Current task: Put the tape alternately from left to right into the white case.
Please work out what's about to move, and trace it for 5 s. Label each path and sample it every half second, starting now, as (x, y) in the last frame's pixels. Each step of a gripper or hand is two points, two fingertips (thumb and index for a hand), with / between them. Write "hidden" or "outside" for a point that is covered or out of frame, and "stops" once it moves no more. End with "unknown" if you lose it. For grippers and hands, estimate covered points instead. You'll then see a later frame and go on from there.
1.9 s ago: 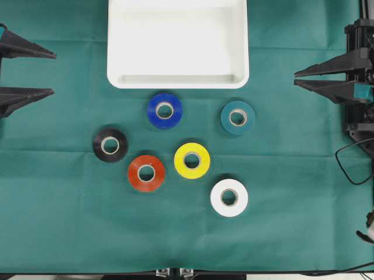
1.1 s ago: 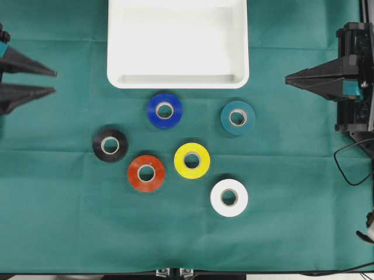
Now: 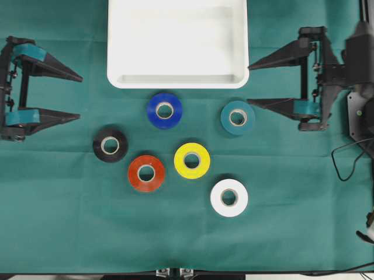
robot's left gripper: (82, 80)/(78, 120) (93, 89)/(91, 126) (102, 96)/(102, 131) stops
robot's right gripper: (252, 103)/(252, 65) (233, 109)/(234, 74) (228, 115)/(230, 81) (230, 116)/(231, 84) (228, 117)/(230, 85) (231, 128)/(232, 95) (226, 146)/(225, 114) (205, 150)/(207, 119) (198, 156)/(200, 126) (192, 161)/(194, 131) (189, 162)/(191, 134)

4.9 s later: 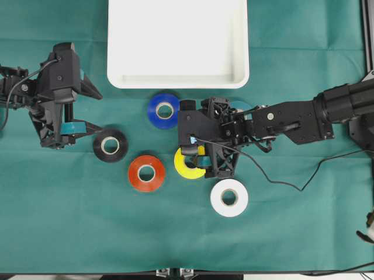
yellow tape roll: (192, 160) (192, 160) (189, 145) (186, 129) (181, 66) (179, 24) (182, 13) (182, 9) (183, 14) (180, 23) (179, 22)
human hand: outside outside outside outside outside outside (249, 278)/(247, 273) (249, 275)/(243, 268) (252, 268)/(240, 258) (249, 271)/(240, 262) (245, 278)/(241, 269)
robot's right gripper: (190, 162)/(192, 133) (188, 162)/(190, 134) (188, 152)/(188, 140) (183, 124)/(183, 111) (176, 47)/(179, 35) (179, 7)/outside (179, 7)/outside (182, 2)/outside (180, 9)/outside (176, 12)/outside (174, 11)/outside

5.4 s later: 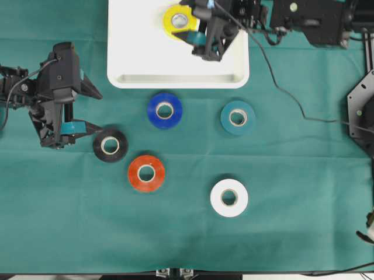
black tape roll: (110, 145) (110, 145) (110, 145) (110, 145) (110, 145) (110, 145) (110, 145) (110, 145) (110, 145) (111, 145) (114, 129)
robot's left gripper: (101, 98)/(102, 132) (101, 98)/(102, 132) (101, 98)/(102, 132) (101, 98)/(103, 132) (104, 104)/(105, 138) (102, 116)/(105, 148) (102, 118)/(106, 148) (105, 119)/(110, 149) (109, 126)/(111, 141) (110, 133)/(110, 135) (116, 127)/(116, 129)
robot's right gripper: (172, 35)/(184, 3) (173, 91)/(178, 56) (185, 125)/(188, 91) (193, 129)/(196, 97) stops

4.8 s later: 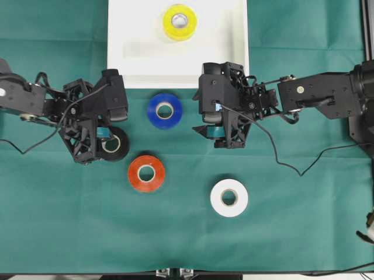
black tape roll: (112, 144) (117, 110) (126, 70) (139, 59) (142, 58) stops
robot's left gripper: (112, 131)/(112, 133) (117, 102)/(118, 104) (128, 56)/(129, 58) (143, 46)/(144, 48) (143, 47)/(143, 50) (133, 28)/(141, 67) (138, 61)/(139, 102) (134, 102)/(132, 143) (126, 119)/(123, 159) stops

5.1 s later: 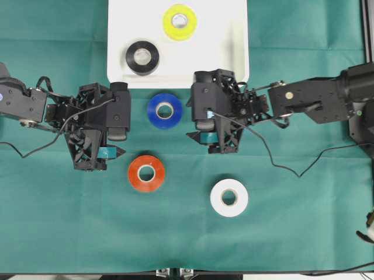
blue tape roll: (164, 111) (164, 111) (164, 111) (164, 110) (165, 108) (168, 106) (172, 102) (182, 84) (205, 57) (208, 56) (212, 56)
robot's right gripper: (187, 136)/(189, 105) (170, 138)/(170, 106) (164, 137)/(165, 107) (163, 137)/(164, 107) (163, 126)/(164, 114) (163, 131)/(163, 118) (170, 126)/(170, 113) (176, 104)/(178, 91) (203, 73)/(207, 61) (210, 69)/(214, 57) (210, 69)/(213, 58)

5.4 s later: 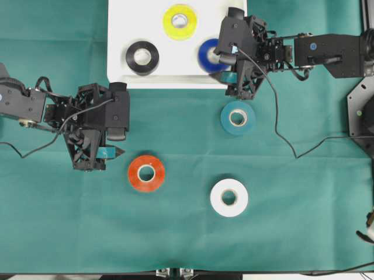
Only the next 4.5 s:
robot's left gripper: (125, 119)/(123, 160) (125, 119)/(123, 160) (125, 119)/(123, 160) (126, 119)/(123, 160) (134, 130)/(134, 170) (138, 139)/(145, 176) (136, 141)/(148, 176) (137, 144)/(149, 179) (140, 146)/(152, 180) (140, 157)/(143, 169)
robot's right gripper: (209, 78)/(218, 51) (209, 79)/(218, 49) (206, 93)/(212, 60) (209, 120)/(210, 86) (209, 120)/(210, 86) (212, 121)/(214, 87) stops

